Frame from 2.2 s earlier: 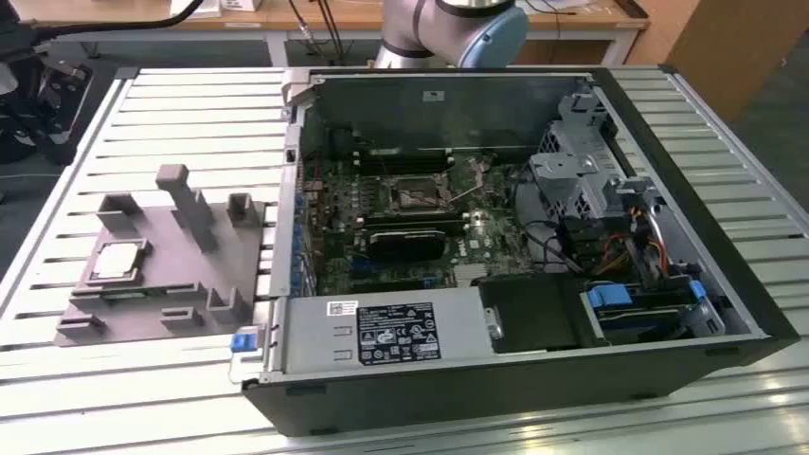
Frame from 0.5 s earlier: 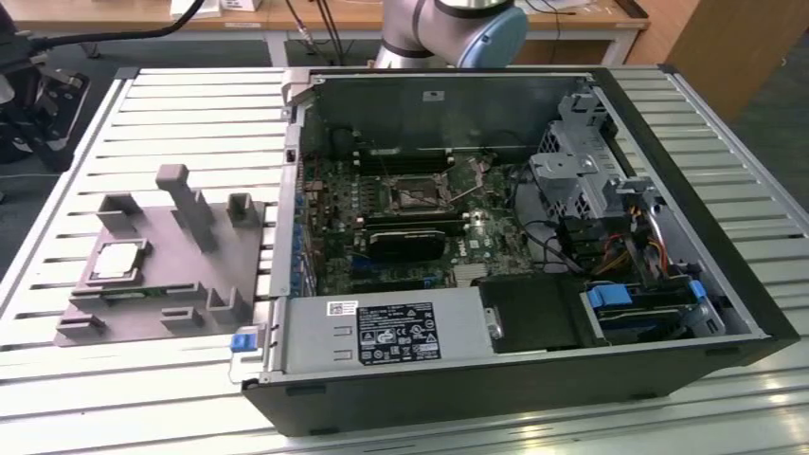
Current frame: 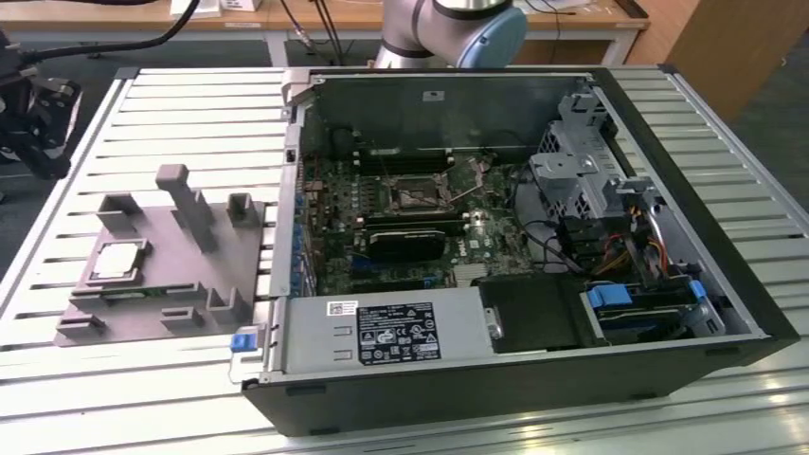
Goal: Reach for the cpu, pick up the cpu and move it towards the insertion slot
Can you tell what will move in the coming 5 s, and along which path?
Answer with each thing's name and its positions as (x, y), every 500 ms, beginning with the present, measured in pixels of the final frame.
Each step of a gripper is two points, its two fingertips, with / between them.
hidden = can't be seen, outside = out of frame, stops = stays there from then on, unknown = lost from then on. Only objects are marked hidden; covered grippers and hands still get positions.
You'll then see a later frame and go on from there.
gripper: (61, 173)/(54, 173) (75, 178)/(44, 180) (87, 183)/(38, 186) (98, 187)/(32, 191) (101, 193)/(33, 197) (102, 199)/(35, 203) (106, 205)/(39, 209) (110, 211)/(45, 215) (114, 216)/(50, 220) (117, 221)/(54, 225) (121, 225)/(59, 229)

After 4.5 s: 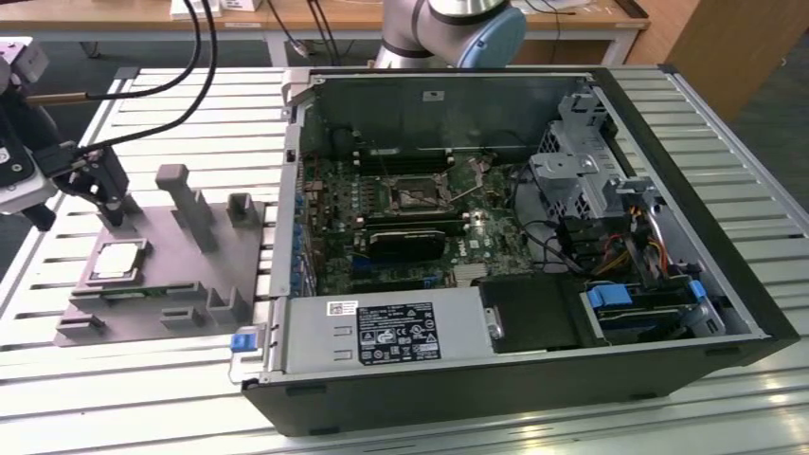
gripper: (117, 221)/(54, 225) (121, 225)/(59, 229) (123, 229)/(62, 233) (125, 231)/(65, 236) (127, 234)/(67, 238) (129, 236)/(69, 240) (130, 237)/(70, 242) (131, 239)/(72, 244) (134, 243)/(76, 248) (138, 248)/(80, 252) (141, 252)/(84, 256)

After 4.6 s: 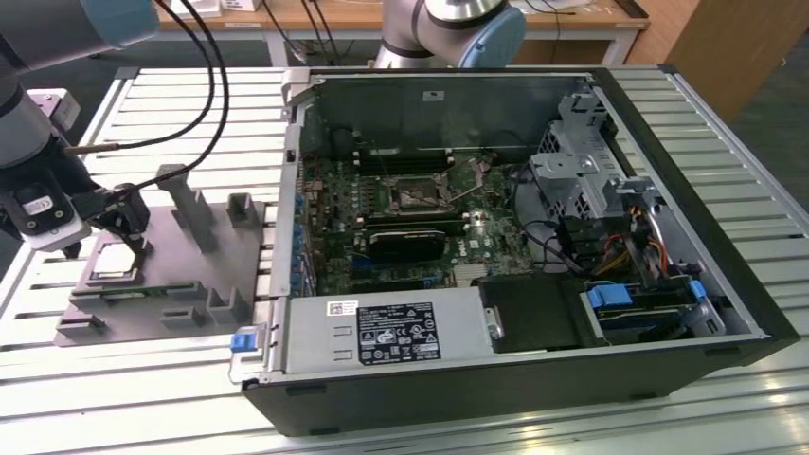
silver square CPU: (116, 260) (116, 260) (116, 260) (116, 260) (116, 260) (116, 260) (116, 260) (115, 258) (110, 251) (103, 242) (95, 234)
gripper: (138, 248)/(81, 253) (142, 253)/(85, 257) (144, 255)/(88, 259) (146, 257)/(90, 261) (146, 258)/(91, 262) (148, 260)/(93, 263) (143, 261)/(100, 264) (140, 260)/(103, 262) (135, 254)/(97, 256) (127, 245)/(88, 247) (119, 235)/(79, 237)

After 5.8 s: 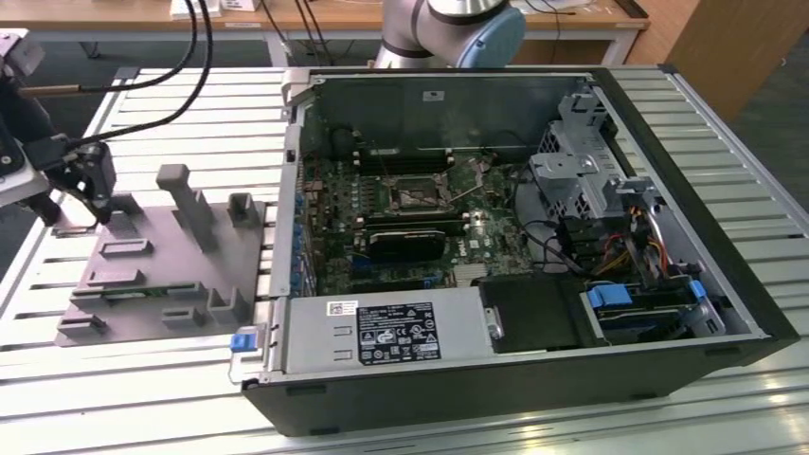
silver square CPU: (77, 216) (64, 201) (51, 187) (38, 172) (27, 158) (22, 147) (31, 145) (33, 139) (36, 133) (46, 131) (56, 128)
gripper: (104, 216)/(61, 218) (93, 203)/(48, 205) (82, 189)/(35, 191) (70, 174)/(21, 176) (60, 160)/(9, 162) (57, 152)/(5, 153) (67, 149)/(15, 151) (75, 146)/(23, 147) (72, 138)/(20, 139) (72, 132)/(19, 133) (81, 130)/(28, 132)

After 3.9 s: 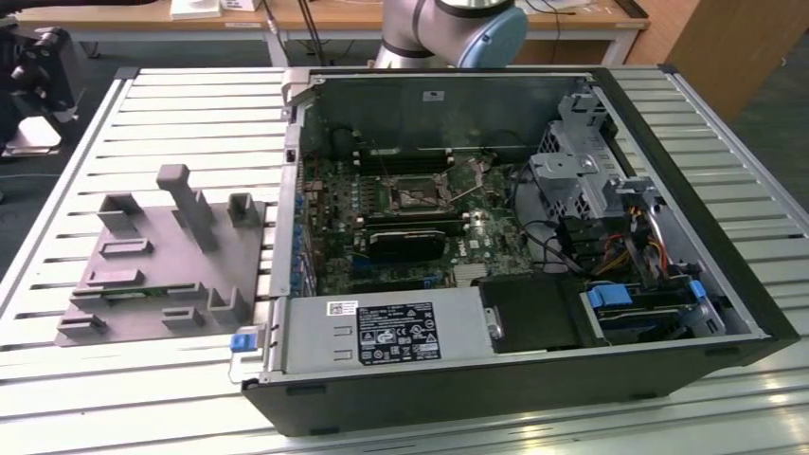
silver square CPU: (34, 134) (44, 131) (54, 129) (64, 126) (73, 124) (90, 123) (106, 122) (121, 121) (137, 120) (147, 120) (154, 120)
gripper: (72, 139)/(20, 141) (71, 132)/(18, 134) (78, 131)/(25, 132) (92, 130)/(40, 131) (109, 129)/(57, 131) (126, 129)/(74, 130) (141, 128)/(89, 129) (157, 127)/(106, 129) (170, 127)/(119, 128) (179, 126)/(129, 128) (186, 126)/(136, 127)

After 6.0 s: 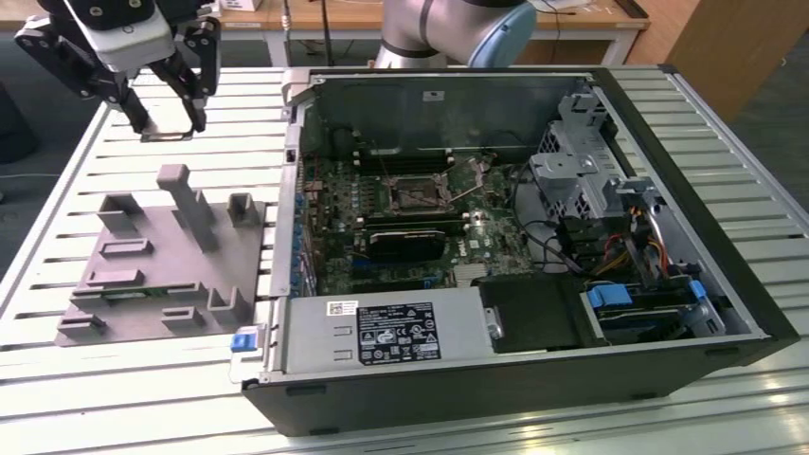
silver square CPU: (168, 120) (178, 119) (190, 119) (202, 119) (215, 118) (225, 118) (241, 117) (259, 116) (280, 116) (301, 116) (324, 116)
gripper: (198, 126)/(149, 127) (208, 125)/(158, 127) (219, 125)/(170, 126) (232, 125)/(183, 126) (244, 124)/(195, 125) (254, 124)/(206, 125) (268, 123)/(220, 124) (286, 123)/(238, 124) (303, 123)/(256, 124) (326, 122)/(279, 124) (348, 122)/(303, 123)

